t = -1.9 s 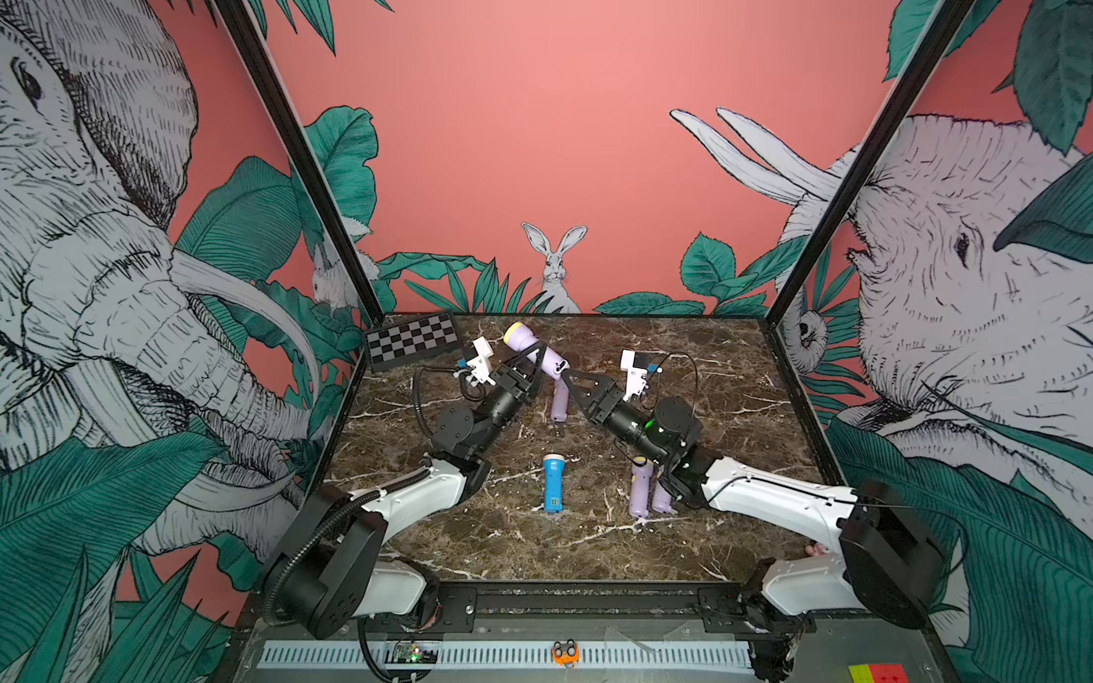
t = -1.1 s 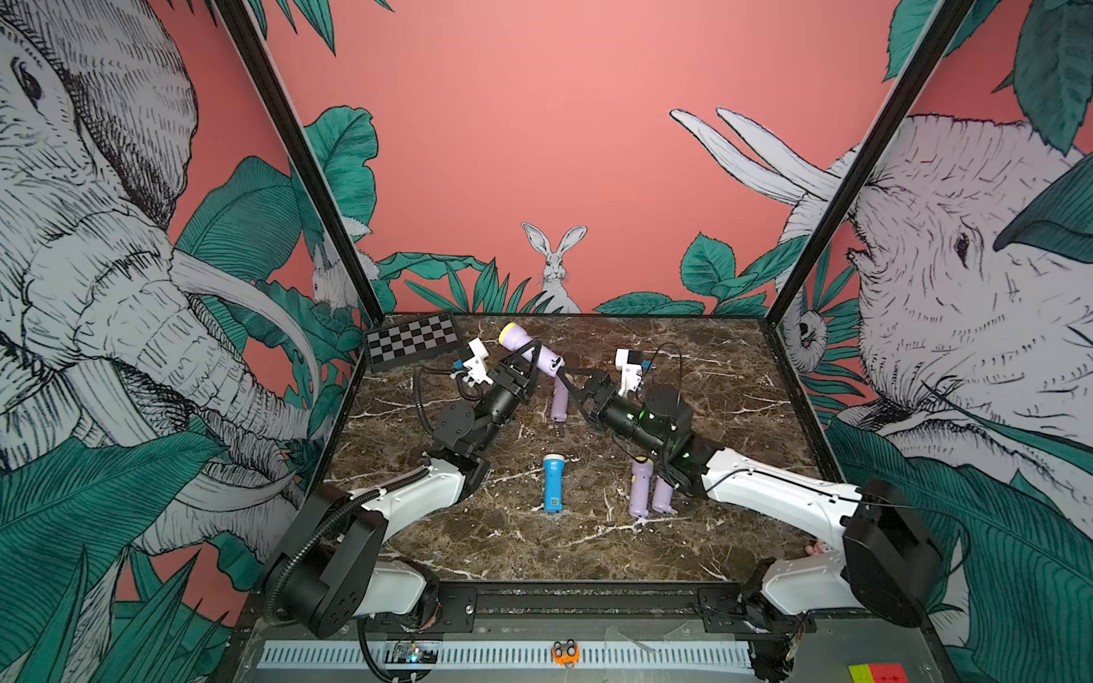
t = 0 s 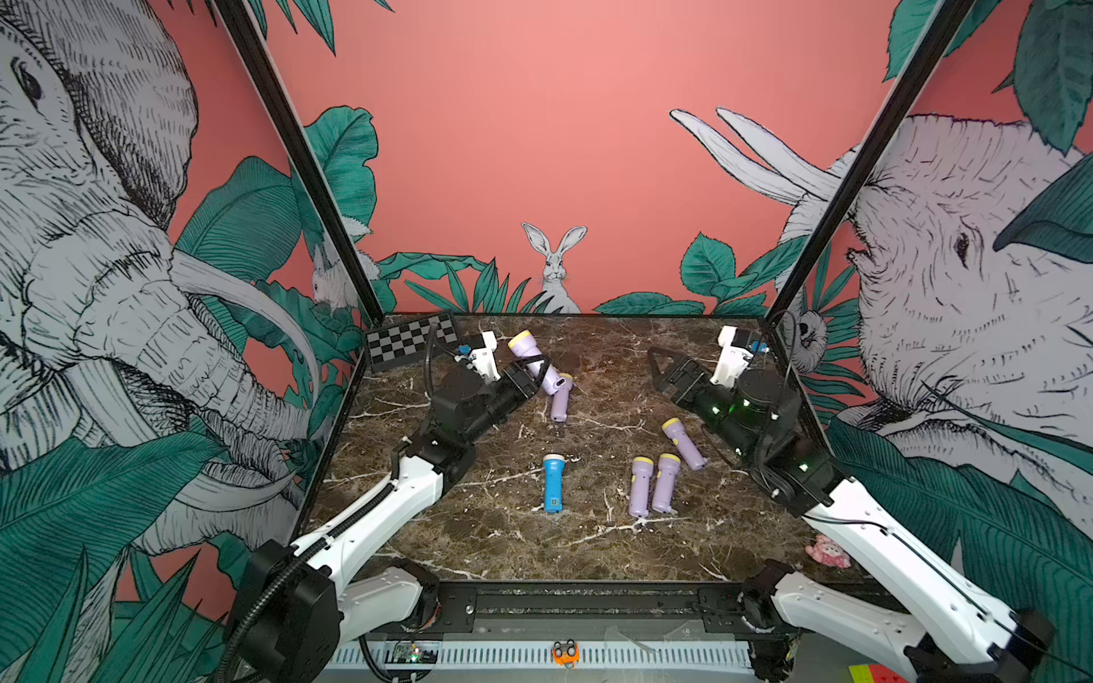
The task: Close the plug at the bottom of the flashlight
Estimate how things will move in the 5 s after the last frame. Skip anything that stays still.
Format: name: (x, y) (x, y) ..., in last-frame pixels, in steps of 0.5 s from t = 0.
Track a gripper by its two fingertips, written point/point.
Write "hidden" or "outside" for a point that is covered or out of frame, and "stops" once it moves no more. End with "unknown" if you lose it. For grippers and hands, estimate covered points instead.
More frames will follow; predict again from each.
purple flashlight with yellow rim: (535, 360) (529, 380) (523, 400) (525, 399) (528, 398) hidden (528, 398) stops
blue flashlight with white rim: (553, 483) (553, 483) (553, 483) (553, 483) (553, 483) (553, 483) (553, 483) (553, 483) (553, 483) (554, 467) (567, 397)
robot's left gripper: (540, 364)/(546, 357) (519, 403)/(532, 400) (517, 403)/(530, 403) (519, 401)/(532, 402) (512, 396)/(540, 398) (522, 443)/(565, 442) (539, 492)/(578, 493) (538, 489)/(571, 492) (547, 485)/(563, 486) (548, 477)/(563, 479) (567, 398)/(574, 391)
robot's right gripper: (649, 352)/(676, 367) (676, 382)/(715, 382) (667, 398)/(707, 394) (664, 404)/(703, 400) (665, 405)/(703, 400) (672, 408)/(712, 403) (671, 408)/(711, 403) (671, 409)/(711, 403) (670, 412)/(709, 406) (665, 414)/(703, 408) (636, 407)/(652, 413)

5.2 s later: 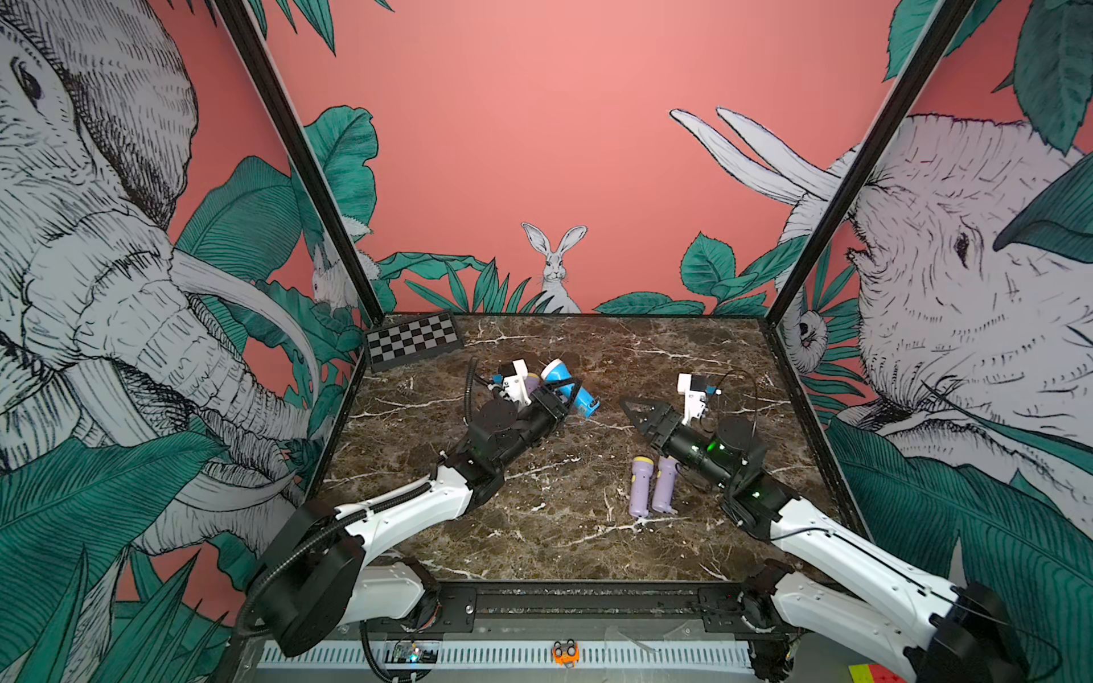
robot's right gripper: (619, 401)/(627, 415) (607, 398)/(608, 412) (594, 399)/(597, 415) (592, 397)/(595, 413) (590, 398)/(594, 414) (587, 400)/(592, 416) stops

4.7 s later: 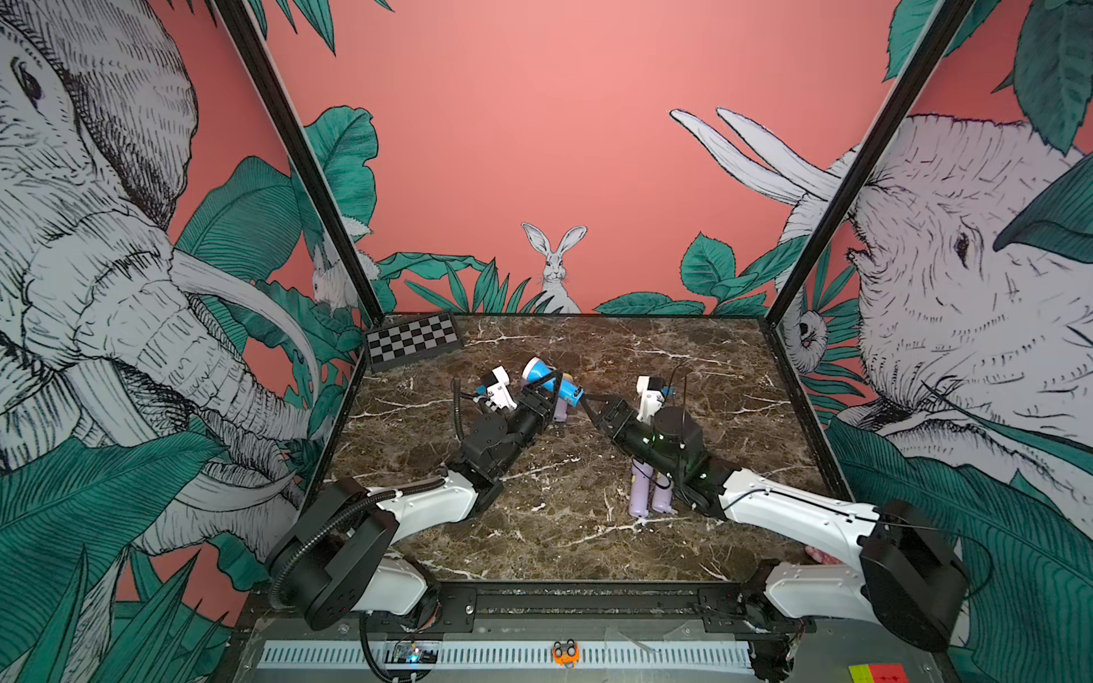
blue flashlight with white rim: (553, 381) (550, 381) (553, 373) (556, 361) (559, 355) (562, 351) (565, 347) (552, 339) (554, 352) (551, 363) (550, 361)
robot's left gripper: (560, 381)/(561, 374) (556, 382)/(558, 374) (565, 370)/(567, 363) (565, 358)/(567, 351) (567, 353)/(568, 347) (569, 348)/(570, 343) (569, 352)/(571, 347) (562, 331)/(558, 330) (560, 348)/(560, 344) stops
robot's right gripper: (582, 400)/(599, 420) (578, 401)/(596, 420) (587, 390)/(607, 408) (585, 383)/(602, 401) (590, 377)/(606, 396) (591, 377)/(609, 398) (596, 378)/(618, 396) (609, 399)/(636, 416) (597, 405)/(614, 414) (598, 389)/(598, 395) (595, 377)/(589, 386)

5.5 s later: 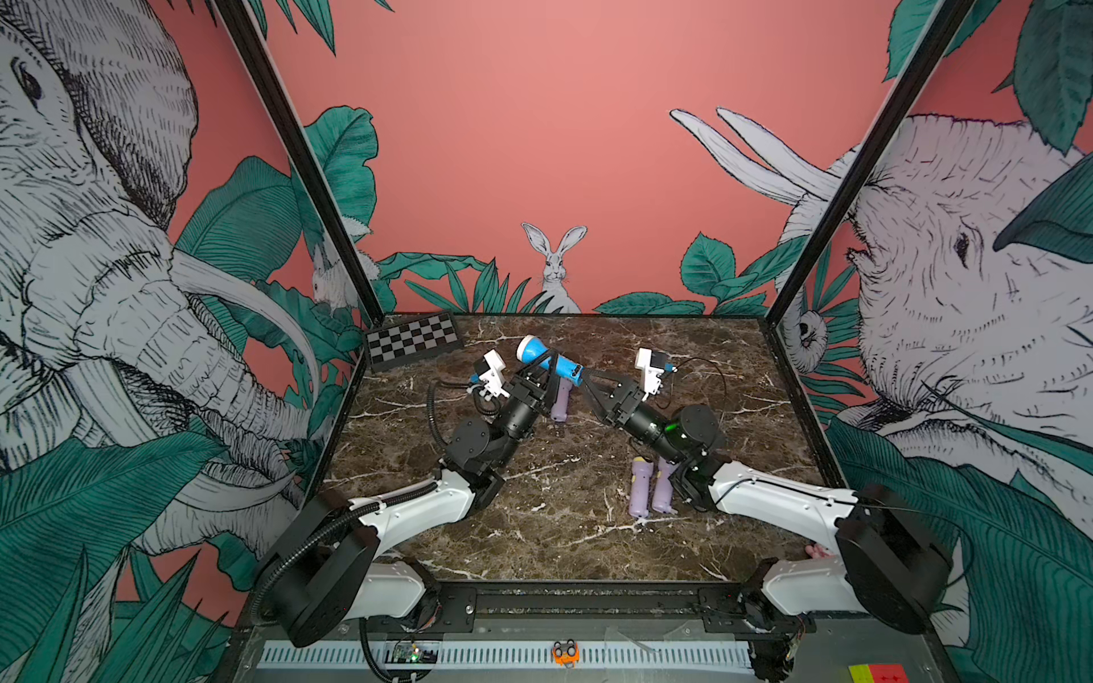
robot's right gripper: (582, 373)/(579, 384) (580, 377)/(577, 387) (579, 380)/(578, 389) (578, 380)/(577, 389) (577, 379)/(577, 388) (574, 380)/(574, 388) (574, 371)/(579, 385) (581, 400)/(594, 418) (592, 380)/(598, 391) (581, 379)/(585, 386) (575, 381)/(581, 390)

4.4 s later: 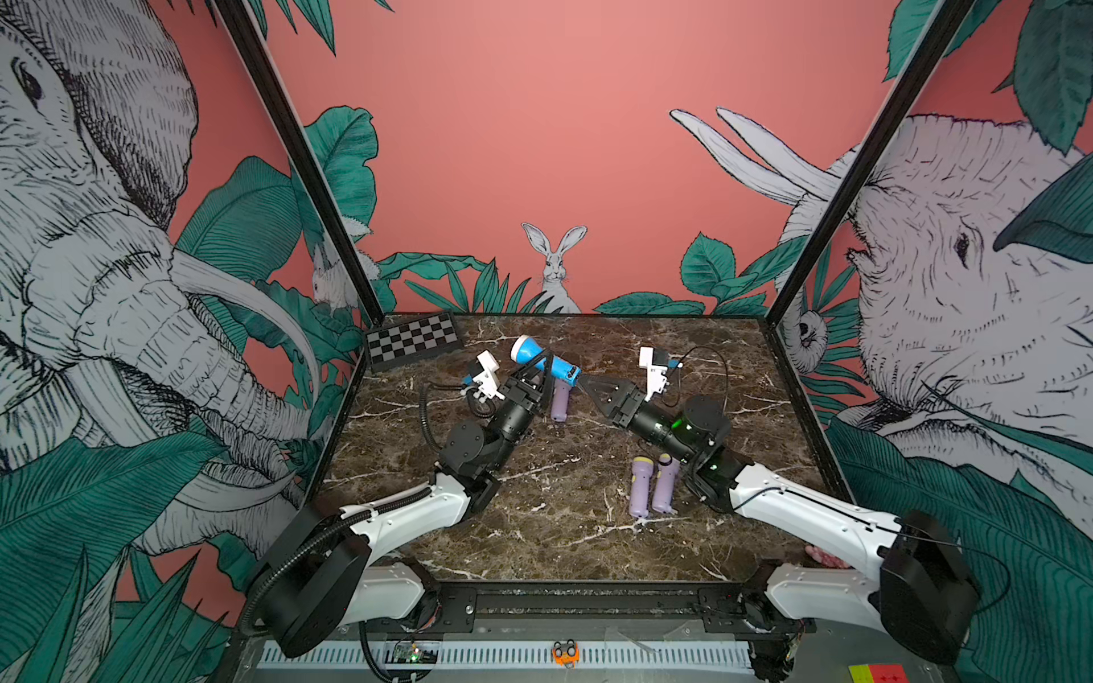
robot's right gripper: (580, 381)/(585, 390) (575, 381)/(581, 389) (576, 380)/(581, 389) (576, 378)/(582, 389) (577, 377)/(582, 389) (578, 377)/(583, 389) (571, 369)/(585, 385) (571, 382)/(585, 397) (570, 375)/(586, 388) (569, 385)/(587, 397) (627, 384)/(651, 398)

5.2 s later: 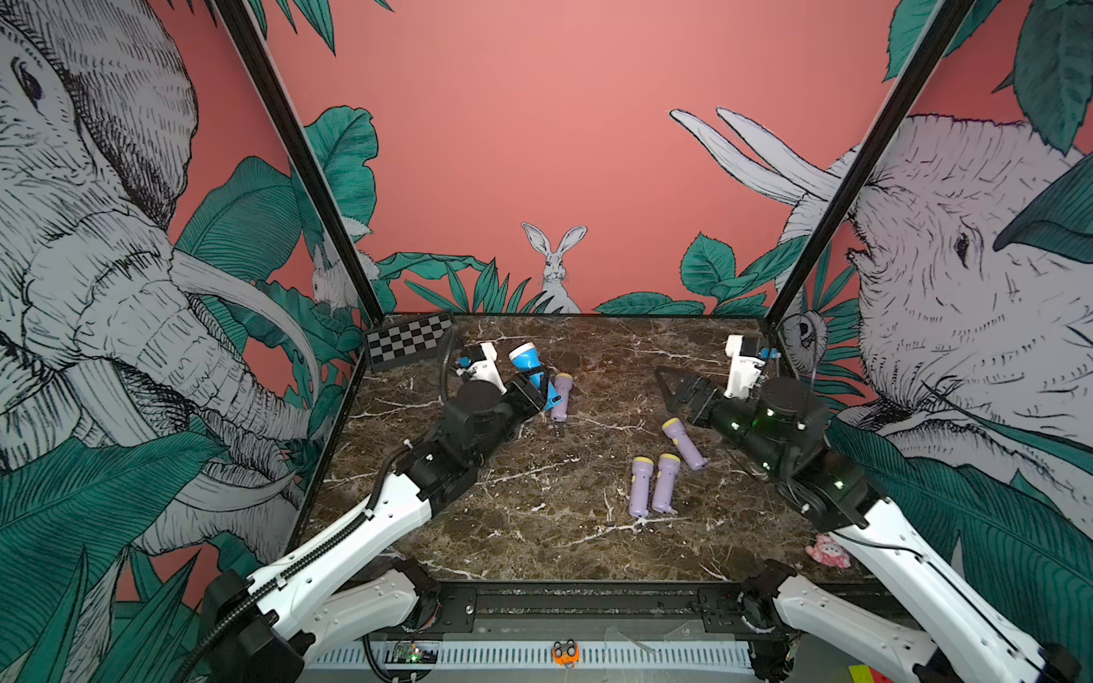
blue flashlight with white rim: (535, 376) (564, 391) (588, 402) (599, 407) (599, 408) (599, 408) (599, 408) (599, 408) (599, 408) (599, 408) hidden
purple flashlight with yellow rim: (640, 487) (640, 487) (640, 487) (640, 487) (640, 487) (639, 487) (635, 486) (633, 486) (634, 487) (630, 483) (600, 445)
robot's left gripper: (536, 375)/(546, 368) (562, 392)/(576, 393) (588, 404)/(600, 408) (592, 410)/(605, 412) (582, 405)/(612, 410) (607, 462)/(651, 473) (608, 476)/(646, 486) (610, 481)/(640, 487) (618, 484)/(640, 489) (619, 483)/(633, 486) (588, 459)/(603, 459)
robot's right gripper: (656, 371)/(686, 380) (675, 394)/(714, 390) (686, 405)/(724, 397) (686, 409)/(725, 400) (686, 412)/(725, 402) (699, 413)/(741, 404) (711, 418)/(754, 408) (711, 417)/(754, 408) (707, 419)/(750, 409) (701, 417)/(743, 407) (688, 419)/(726, 411)

